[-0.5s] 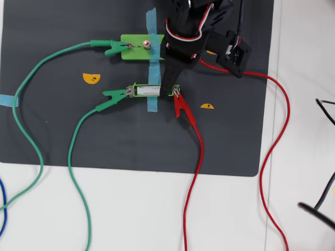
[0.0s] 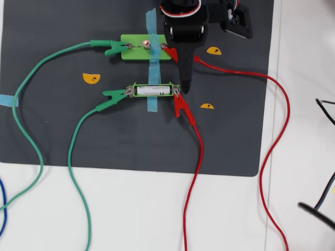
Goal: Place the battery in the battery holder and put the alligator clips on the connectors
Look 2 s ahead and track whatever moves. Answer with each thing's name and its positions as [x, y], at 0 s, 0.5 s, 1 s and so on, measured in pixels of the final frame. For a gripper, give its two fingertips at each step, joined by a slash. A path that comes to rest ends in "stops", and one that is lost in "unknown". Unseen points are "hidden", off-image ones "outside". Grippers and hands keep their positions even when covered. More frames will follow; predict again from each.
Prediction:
black robot gripper: [186, 93]/[185, 92] [168, 86]/[168, 85] [163, 70]/[163, 68] [160, 65]/[160, 63] [158, 64]/[158, 62]

